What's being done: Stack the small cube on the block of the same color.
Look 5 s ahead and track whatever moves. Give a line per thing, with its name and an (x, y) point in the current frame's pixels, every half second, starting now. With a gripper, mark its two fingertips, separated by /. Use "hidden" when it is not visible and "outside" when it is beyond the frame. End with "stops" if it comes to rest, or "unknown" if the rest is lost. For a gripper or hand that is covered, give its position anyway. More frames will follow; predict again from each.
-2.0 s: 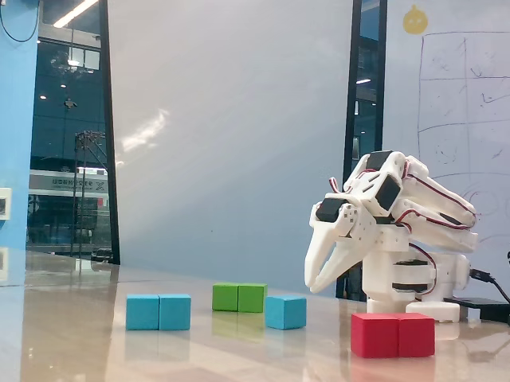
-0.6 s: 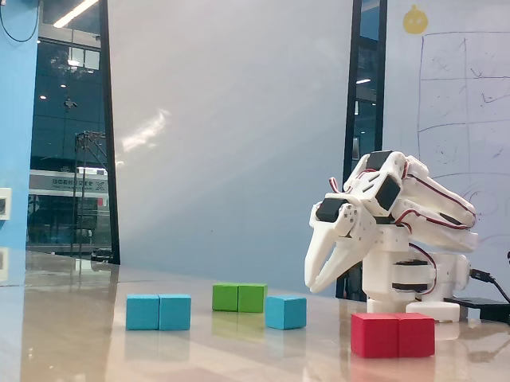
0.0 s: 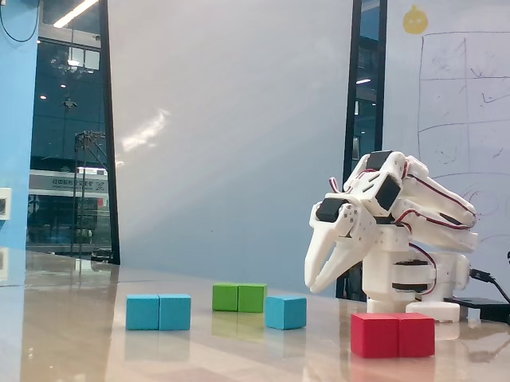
gripper: (311, 290)/(311, 290) (312, 290)/(312, 290) (313, 297)/(313, 297) (287, 234)/(287, 234) (276, 224)/(276, 224) (287, 269)/(287, 269) (301, 282)/(300, 282) (301, 285)/(270, 279) (306, 298)/(275, 296) (294, 302)/(261, 298) (294, 300)/(262, 296)

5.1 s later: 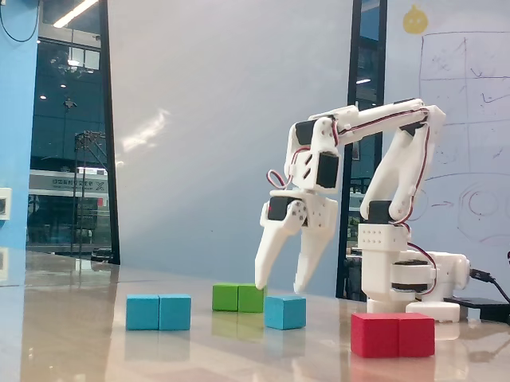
small blue cube: (285, 312) (285, 312) (285, 312) (286, 312) (273, 280) (237, 257) (193, 252) (177, 270) (178, 279) stops
gripper: (294, 296)/(262, 291) (302, 295)/(270, 290) (300, 310)/(268, 307) (299, 317)/(278, 316) (288, 299)/(267, 295) (240, 215)/(223, 204) (188, 240)/(166, 231) (188, 276)/(164, 270) (190, 283)/(165, 277) (188, 285)/(163, 280) (188, 285)/(148, 276)

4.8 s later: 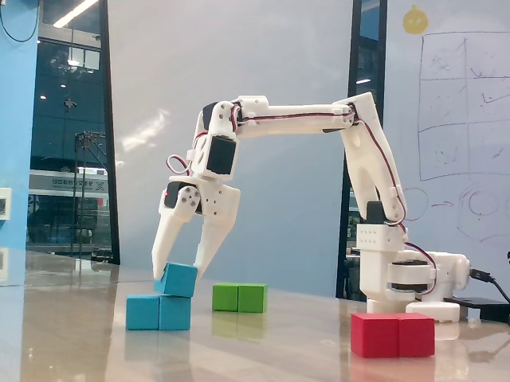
gripper: (188, 285)/(162, 279) (188, 284)/(139, 273) (177, 278)/(129, 268) (209, 203)/(175, 185) (280, 226)/(279, 226) (308, 277)/(308, 277) (306, 285)/(306, 285) (306, 287)/(306, 287) stops

